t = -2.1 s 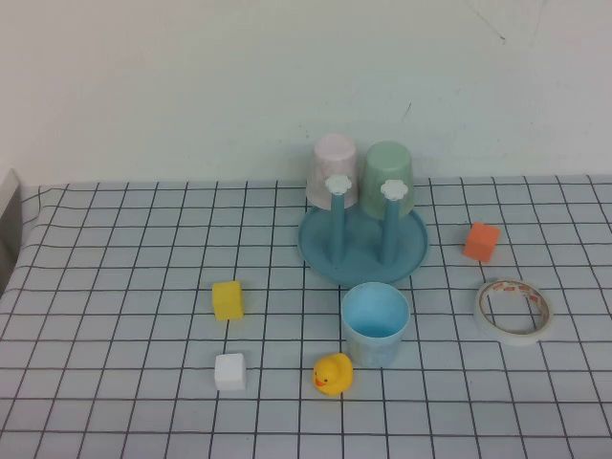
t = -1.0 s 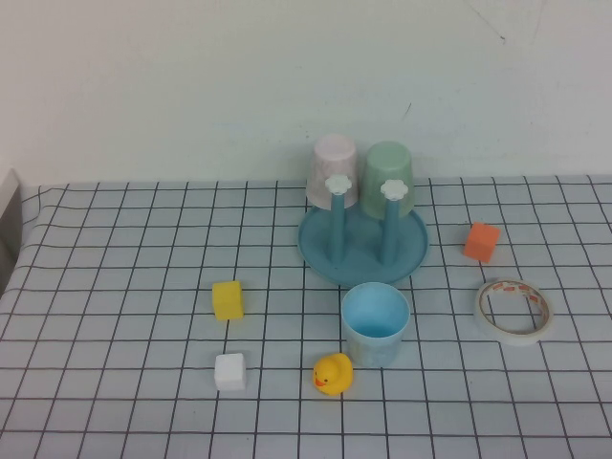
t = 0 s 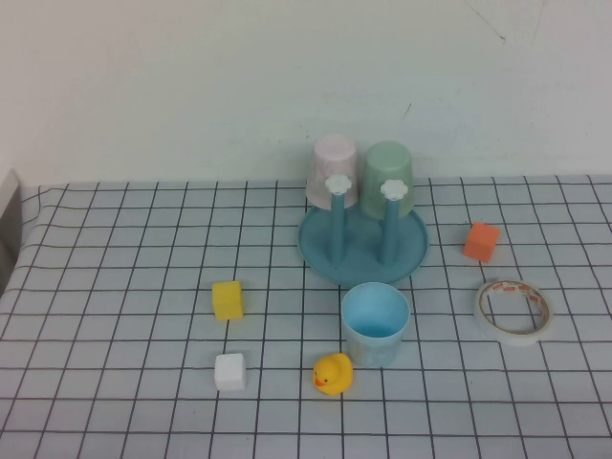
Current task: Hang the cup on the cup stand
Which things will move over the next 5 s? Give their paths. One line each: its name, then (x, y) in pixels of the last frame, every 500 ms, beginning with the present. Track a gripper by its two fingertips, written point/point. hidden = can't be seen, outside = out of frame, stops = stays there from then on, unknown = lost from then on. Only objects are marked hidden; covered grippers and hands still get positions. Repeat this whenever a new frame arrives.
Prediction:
robot's right gripper: outside outside outside outside outside outside outside (501, 315)/(502, 315) (406, 299)/(433, 286) (391, 313)/(420, 305) (401, 318)/(404, 318)

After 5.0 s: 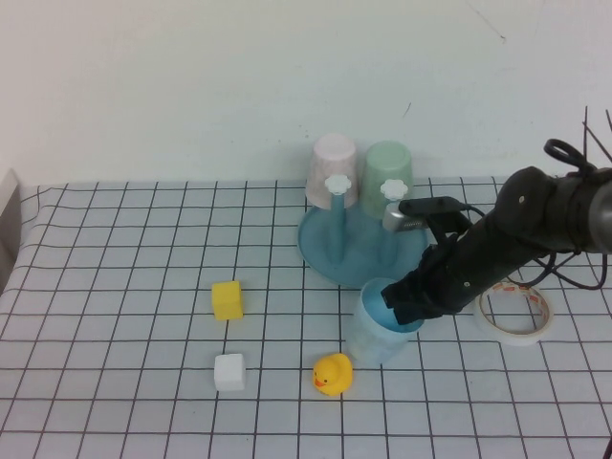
light blue cup: (384, 321) (321, 231) (258, 140) (219, 147) (207, 172) (197, 211) (202, 273) (184, 331) (164, 338) (145, 346) (128, 353)
robot's left gripper: outside outside outside (52, 226)/(52, 226) (104, 295)/(104, 295) (114, 309)/(114, 309) (130, 352)/(132, 286) (135, 353)/(129, 284) (143, 355)/(133, 283) (139, 346)/(124, 276) (138, 345)/(130, 279)
robot's right gripper: (401, 318)/(404, 318) (366, 203)/(368, 203) (290, 111)/(291, 111) (243, 138)/(244, 137) (228, 148)/(229, 147) (214, 164)/(216, 162) (241, 254)/(243, 252) (191, 296)/(193, 293) (172, 280)/(173, 277) (128, 300)/(129, 297) (125, 307)/(125, 303)

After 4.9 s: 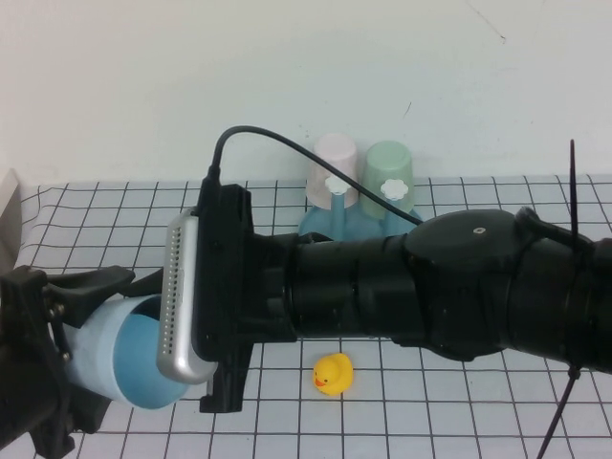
light blue cup: (129, 352) (122, 357) (121, 345) (123, 314) (121, 302) (123, 292) (132, 285) (131, 283) (154, 262) (159, 261) (160, 265)
robot's left gripper: (139, 344)/(130, 278) (129, 342)/(128, 280) (112, 330)/(122, 276) (102, 242)/(126, 205) (105, 241)/(128, 204) (110, 243)/(122, 195) (117, 248)/(129, 201) (106, 248)/(122, 195) (98, 245)/(114, 190) (124, 252)/(141, 199) (141, 259)/(158, 209)
robot's right gripper: (125, 306)/(125, 302) (128, 307)/(129, 301) (134, 332)/(143, 269) (179, 298)/(200, 229) (152, 316)/(172, 254) (169, 283)/(173, 270) (195, 258)/(197, 255) (183, 267)/(184, 264) (224, 240)/(226, 237) (217, 243)/(218, 240) (213, 246)/(214, 243)

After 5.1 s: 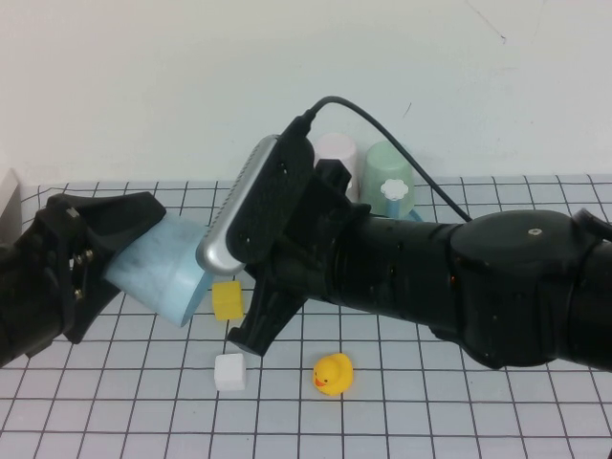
light blue cup: (161, 265) (151, 217) (142, 169) (132, 120) (168, 81) (226, 72) (307, 111) (339, 151) (343, 142) (341, 155) (339, 176)
robot's left gripper: (140, 259)/(157, 209) (137, 255)/(159, 211) (125, 191)/(156, 156) (93, 82)/(148, 79) (142, 28)/(195, 39) (207, 24)/(261, 41) (299, 71)/(348, 126) (331, 107)/(369, 151) (329, 104)/(367, 137) (334, 121)/(371, 150) (326, 132)/(366, 154)
robot's right gripper: (212, 245)/(213, 243) (203, 259)/(219, 233) (247, 291)/(266, 257) (354, 320)/(356, 317) outside outside outside outside stops

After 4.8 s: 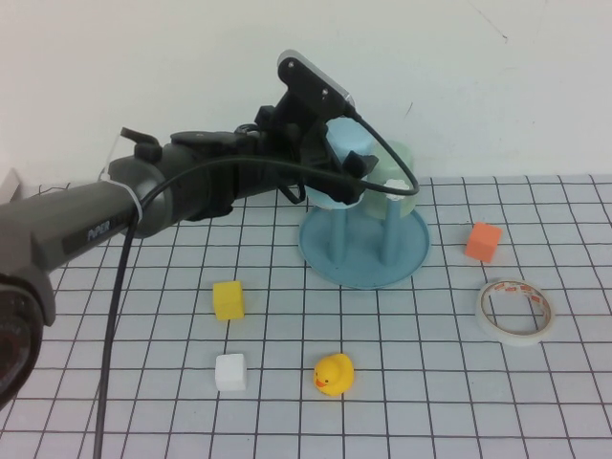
light blue cup: (339, 164) (339, 195) (336, 213) stops
robot's left gripper: (332, 129)/(369, 157) (316, 131)/(362, 152) (306, 100)/(347, 118) outside outside outside (103, 334)/(103, 334) outside outside outside outside

